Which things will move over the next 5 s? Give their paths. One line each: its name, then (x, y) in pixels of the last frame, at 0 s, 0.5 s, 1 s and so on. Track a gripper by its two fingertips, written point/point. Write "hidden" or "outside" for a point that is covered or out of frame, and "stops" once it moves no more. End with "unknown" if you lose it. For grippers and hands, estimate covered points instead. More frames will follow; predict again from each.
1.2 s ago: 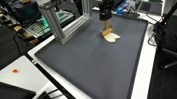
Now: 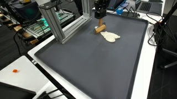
wooden dough roller: (100, 27) (99, 25) (98, 22) (95, 15) (90, 8) (88, 6) (85, 5) (84, 5) (83, 5) (82, 4) (81, 5)
black robot gripper: (99, 18)/(102, 17) (98, 16)/(101, 15) (96, 13)/(100, 11) (93, 4)/(97, 3) outside outside outside outside outside outside outside

